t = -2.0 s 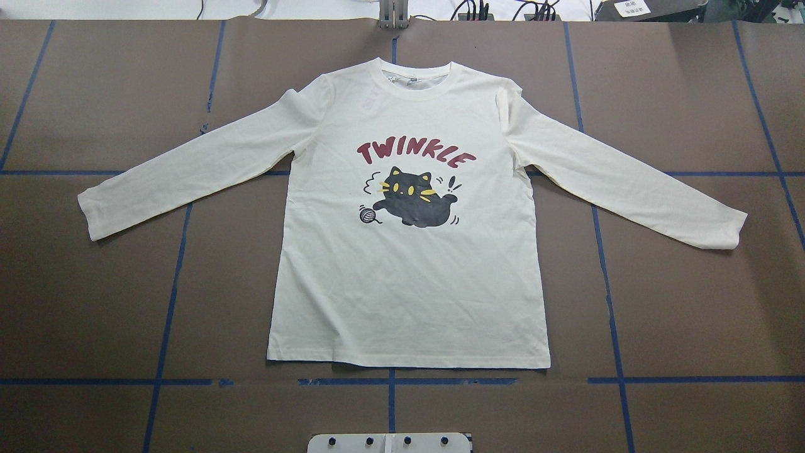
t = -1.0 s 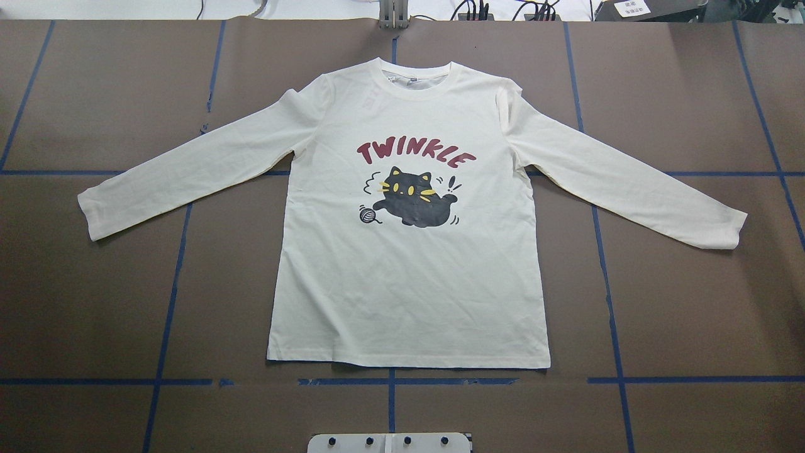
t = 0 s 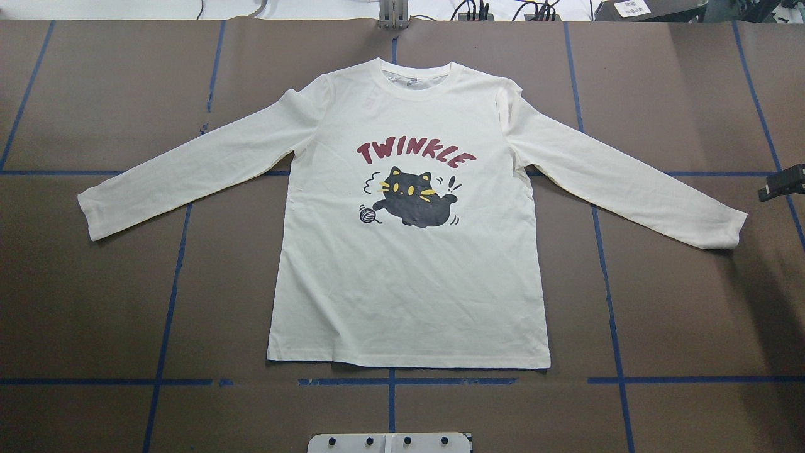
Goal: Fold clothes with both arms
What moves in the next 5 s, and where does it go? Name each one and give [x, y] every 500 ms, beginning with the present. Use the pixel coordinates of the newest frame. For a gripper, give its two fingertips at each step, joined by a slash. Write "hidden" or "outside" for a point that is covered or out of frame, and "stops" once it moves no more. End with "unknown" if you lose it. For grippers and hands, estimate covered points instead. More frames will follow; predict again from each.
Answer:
white long-sleeve cat shirt: [410, 214] [410, 214] [410, 214] [410, 214] [410, 214] [409, 213] [408, 213] [395, 212] [383, 212] stops
robot's right gripper: [762, 198]/outside [738, 218]/[783, 221] [722, 230]/[766, 232] [715, 230]/[755, 232] [723, 231]/[735, 232] [720, 223]/[721, 223] [668, 186]/[669, 186] [555, 126]/[555, 127] [430, 71]/[431, 71] [323, 91]/[324, 91] [293, 134]/[294, 134]

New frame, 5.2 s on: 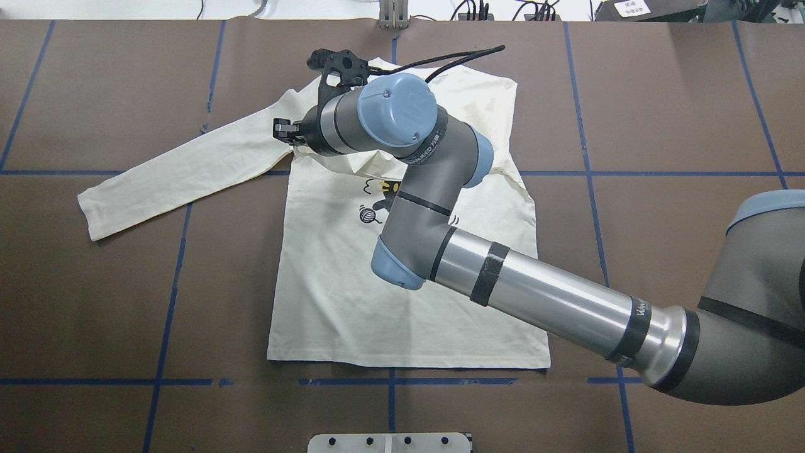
robot's left gripper: outside outside outside outside [39, 135]/[87, 130] [59, 171]/[107, 161] [50, 188]/[95, 177] [61, 205]/[106, 194] [64, 208]/[105, 198] stops
robot's right gripper: [292, 141]/[293, 141] [276, 174]/[278, 175] [247, 190]/[291, 192] [284, 164]/[334, 169] [406, 107]/[456, 117] [557, 96]/[608, 98] [633, 108]/[684, 106] [643, 116]/[694, 114] stops

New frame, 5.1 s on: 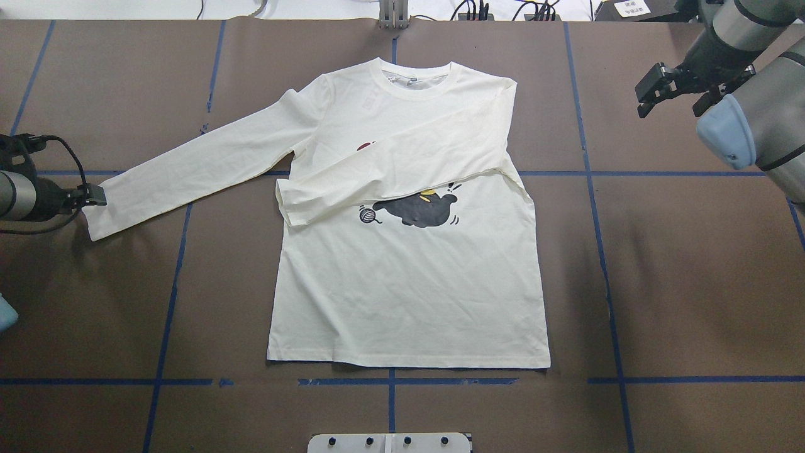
white long-sleeve cat shirt: [379, 216] [379, 216] [379, 216] [381, 216] [390, 216] [400, 216] [408, 217] stops
robot's left gripper: [70, 209]/[104, 201] [77, 210]/[102, 204] [92, 206]/[94, 206] [108, 196]/[109, 195] [184, 145]/[185, 145] [286, 96]/[287, 96] [405, 70]/[406, 70] [467, 117]/[468, 117] [518, 153]/[519, 152] [522, 182]/[549, 172] [477, 169]/[527, 157]
robot's right gripper: [641, 115]/[692, 114] [639, 116]/[690, 115] [640, 117]/[690, 115] [648, 123]/[699, 121] [710, 148]/[764, 147] [774, 176]/outside [789, 189]/outside [790, 190]/outside [789, 190]/outside [783, 186]/outside [763, 169]/outside

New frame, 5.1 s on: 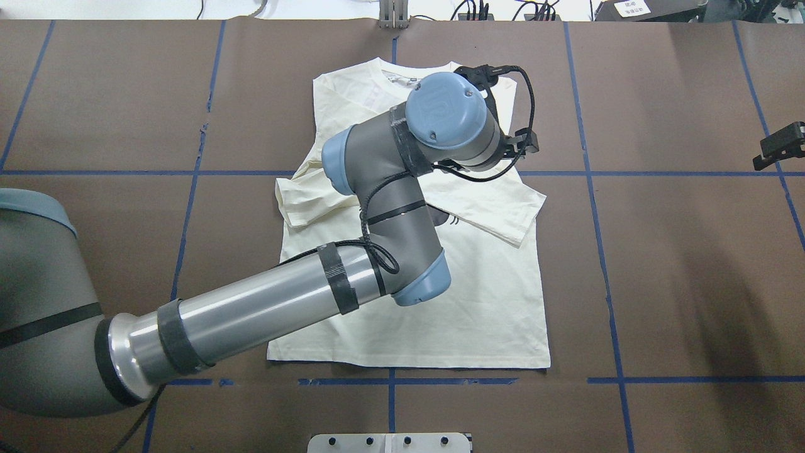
robot's left gripper: [468, 165]/[518, 154] [376, 159]/[425, 158] [283, 190]/[333, 198] [256, 200]/[307, 210] [257, 200]/[308, 210] [256, 199]/[308, 209] [256, 199]/[308, 209] [257, 202]/[308, 212] [259, 243]/[309, 241] [266, 318]/[310, 311] [261, 344]/[295, 338]
robot's right gripper: [756, 168]/outside [698, 185]/[746, 195] [636, 229]/[685, 242] [569, 285]/[617, 298] [537, 328]/[585, 335] [525, 347]/[570, 353] [529, 353]/[552, 356] [536, 354]/[537, 354] [533, 344]/[534, 344] [530, 333]/[531, 333] [529, 328]/[530, 328]

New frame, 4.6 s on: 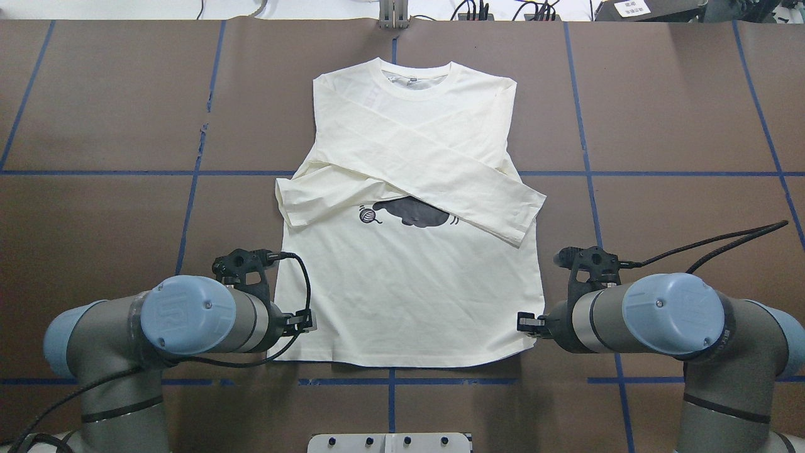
white long-sleeve cat shirt: [410, 219] [410, 219] [410, 219] [410, 219] [409, 220] [406, 231] [399, 288] [395, 271] [392, 236] [390, 208] [391, 198]
robot's left gripper: [267, 331]/[307, 324] [258, 346]/[292, 340] [259, 349]/[286, 345] [274, 348]/[275, 348] [268, 349]/[269, 349] [252, 358]/[253, 358] [237, 433]/[238, 433] [244, 405]/[245, 405] [243, 261]/[244, 261] [237, 163]/[237, 163] [247, 140]/[248, 140]
robot's right gripper: [530, 331]/[531, 331] [529, 328]/[530, 328] [529, 327]/[530, 328] [529, 327]/[531, 327] [531, 327]/[532, 327] [552, 337]/[553, 337] [571, 378]/[573, 379] [551, 335]/[552, 335] [550, 218]/[551, 218] [524, 141]/[526, 142] [511, 116]/[512, 117]

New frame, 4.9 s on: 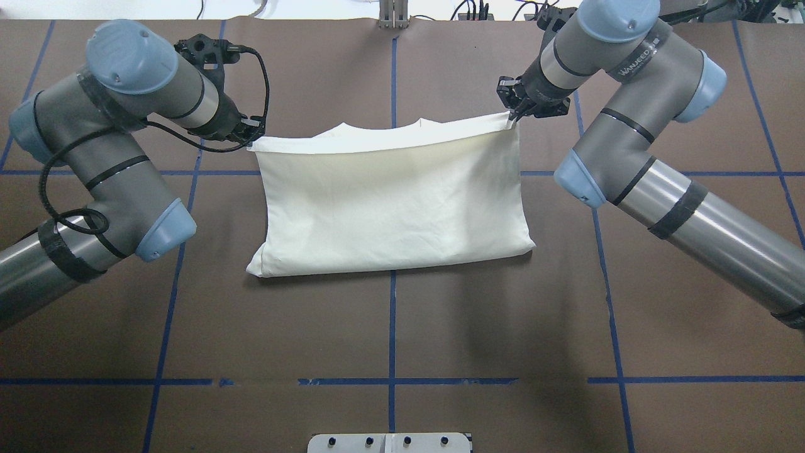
white long-sleeve cat shirt: [391, 199] [390, 194] [390, 195] [390, 196] [390, 198] [390, 198] [390, 198] [390, 198] [394, 201] [426, 225] [469, 272]
robot's left gripper: [248, 142]/[248, 142] [241, 133]/[242, 133] [254, 125]/[254, 125] [256, 124]/[259, 124] [240, 122]/[271, 121] [229, 119]/[274, 117] stops
robot's right gripper: [512, 118]/[513, 118] [513, 119]/[514, 119] [505, 116]/[506, 116] [502, 116]/[506, 118] [483, 118]/[520, 130] [493, 176]/[535, 188] [493, 213]/[536, 224] [502, 227]/[539, 236] [514, 235]/[518, 236] [539, 275]/[542, 275] [576, 394]/[578, 394]

